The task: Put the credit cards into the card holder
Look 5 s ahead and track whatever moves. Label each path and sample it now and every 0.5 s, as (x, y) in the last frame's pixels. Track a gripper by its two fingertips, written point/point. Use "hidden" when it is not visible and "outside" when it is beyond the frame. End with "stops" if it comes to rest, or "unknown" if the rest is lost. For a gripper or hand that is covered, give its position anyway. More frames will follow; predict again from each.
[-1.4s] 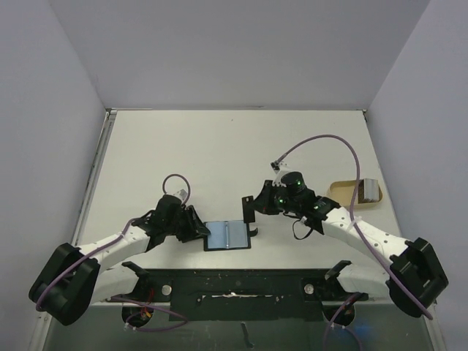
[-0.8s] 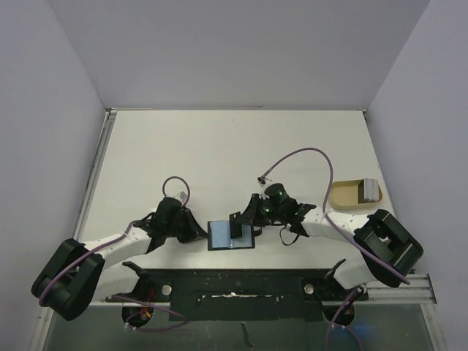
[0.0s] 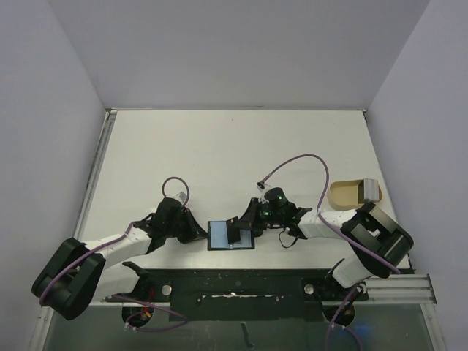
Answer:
black card holder with blue sleeves: (231, 235) (231, 235) (232, 235) (232, 235) (231, 235) (231, 233) (237, 232) (238, 233) (235, 231) (231, 228) (227, 225)
black credit card: (234, 230) (234, 232) (235, 233) (234, 235) (230, 234) (228, 232) (234, 231) (234, 231) (230, 230) (225, 227) (220, 225)
robot's right gripper: (235, 226)/(235, 226) (236, 227)/(236, 227) (238, 230)/(239, 230) (237, 232)/(237, 232) (233, 231)/(234, 231) (228, 227)/(230, 228) (232, 226)/(240, 227) (234, 227)/(244, 227) (229, 228)/(237, 229) (224, 230)/(229, 230) (220, 225)/(223, 225)

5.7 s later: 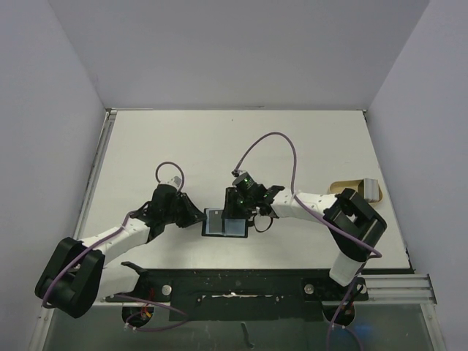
robot's left gripper: (205, 217)/(206, 217) (202, 228)/(202, 228) (205, 231)/(205, 231) (204, 230)/(204, 230) (201, 220)/(209, 216) (200, 214)/(212, 211) (199, 212)/(212, 211) (201, 215)/(214, 214) stops
robot's right gripper: (222, 217)/(228, 217) (218, 220)/(223, 221) (218, 220)/(220, 220) (218, 219)/(224, 219) (246, 191)/(257, 191) (317, 171)/(331, 172) (354, 182)/(368, 183) (359, 190)/(373, 190) (363, 192)/(375, 193) (364, 193)/(372, 193) (367, 190)/(369, 190)

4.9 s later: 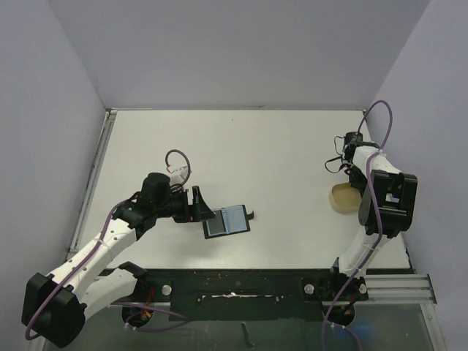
black credit card: hidden hidden (336, 178) (281, 176) (237, 190) (224, 192) (223, 198) (221, 201) (218, 208) (215, 218) (216, 221)
robot's left gripper: (201, 216)/(215, 216) (201, 216)/(215, 216) (200, 215)/(214, 214) (204, 210)/(214, 207) (214, 198)/(218, 194) (216, 189)/(216, 189) (215, 195)/(215, 195) (215, 199)/(215, 199) (214, 205)/(214, 205) (210, 217)/(210, 217) (213, 219)/(213, 219)
robot's right gripper: (366, 192)/(370, 192) (363, 187)/(363, 187) (336, 176)/(336, 176) (285, 176)/(285, 176) (242, 190)/(242, 190) (230, 194)/(230, 194) (228, 199)/(228, 199) (226, 201)/(226, 201) (233, 206)/(238, 206) (238, 207)/(247, 207) (245, 215)/(249, 215)

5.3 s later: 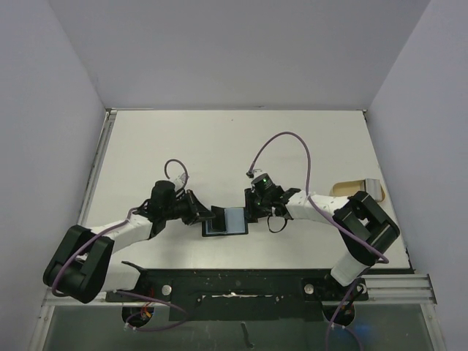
black credit card: (219, 219) (219, 221) (219, 221) (220, 221) (221, 221) (221, 220) (224, 220) (223, 221) (221, 222) (227, 223) (230, 221)
robot's left gripper: (215, 215)/(215, 215) (216, 220)/(216, 220) (217, 219)/(217, 219) (218, 217)/(218, 217) (218, 218)/(218, 218) (217, 217)/(217, 217) (221, 218)/(221, 218) (218, 218)/(222, 216) (215, 219)/(220, 216) (221, 222)/(226, 220) (225, 220)/(229, 219)
robot's right gripper: (245, 215)/(248, 215) (245, 215)/(248, 214) (247, 216)/(252, 216) (241, 211)/(245, 210) (241, 215)/(243, 215) (242, 215)/(243, 215) (243, 215)/(244, 215) (247, 221)/(250, 221) (247, 224)/(249, 224) (245, 225)/(246, 225) (245, 222)/(245, 222)

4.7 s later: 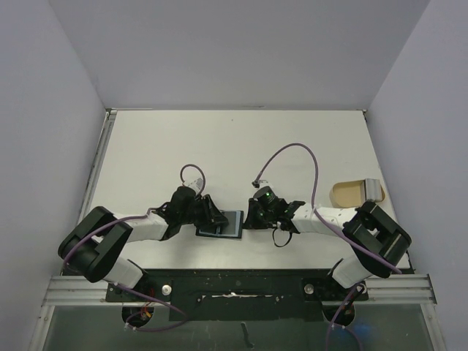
black card holder with blue sleeves: (219, 224) (222, 222) (224, 222) (225, 223) (225, 223) (225, 223) (225, 223) (225, 223) (225, 223) (226, 223) (230, 223)
black credit card: (208, 222) (211, 223) (213, 223) (214, 223) (214, 223) (214, 223) (214, 223) (214, 223) (214, 223) (215, 224) (221, 223)
black credit card: (229, 223) (231, 221) (233, 220) (234, 221) (234, 221) (234, 221) (234, 221) (234, 221) (234, 221) (236, 220) (239, 220)
robot's left gripper: (223, 222)/(227, 220) (226, 219)/(230, 218) (225, 219)/(232, 216) (206, 211)/(214, 206) (199, 221)/(206, 215) (203, 221)/(208, 215) (204, 221)/(209, 215) (205, 220)/(210, 214) (206, 220)/(212, 214) (210, 220)/(215, 214) (214, 219)/(219, 213)
robot's right gripper: (245, 225)/(246, 225) (245, 221)/(246, 221) (250, 217)/(254, 217) (239, 210)/(245, 209) (217, 216)/(223, 216) (216, 220)/(220, 220) (219, 221)/(220, 220) (219, 220)/(221, 220) (219, 220)/(221, 220) (219, 220)/(222, 220) (223, 221)/(227, 220)

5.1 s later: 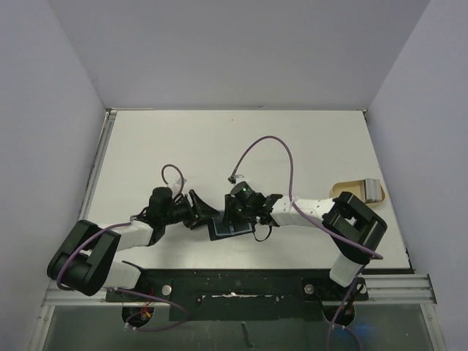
black card holder with blue sleeves: (230, 223) (231, 223) (235, 222) (239, 221) (242, 220) (244, 219) (245, 219) (242, 219) (233, 221) stops
black credit card: (222, 223) (223, 223) (226, 222) (230, 222) (233, 220) (235, 219) (236, 218) (237, 217) hidden hidden hidden
black credit card: (240, 220) (240, 220) (245, 220) (249, 218) (251, 218) (253, 217) (253, 217) (252, 216) hidden hidden hidden
robot's left gripper: (214, 219)/(219, 214) (219, 218)/(225, 213) (220, 218)/(226, 213) (223, 217)/(230, 212) (227, 215)/(233, 211) (229, 214)/(236, 209) (230, 212)/(237, 208) (233, 211)/(240, 207) (236, 212)/(243, 207) (231, 212)/(239, 208) (215, 212)/(224, 208)
robot's right gripper: (224, 221)/(227, 220) (226, 221)/(228, 220) (226, 218)/(231, 218) (236, 215)/(242, 214) (250, 211)/(260, 211) (258, 208)/(271, 207) (261, 210)/(275, 209) (259, 213)/(265, 212) (249, 218)/(256, 217) (254, 218)/(264, 218) (249, 215)/(259, 215)

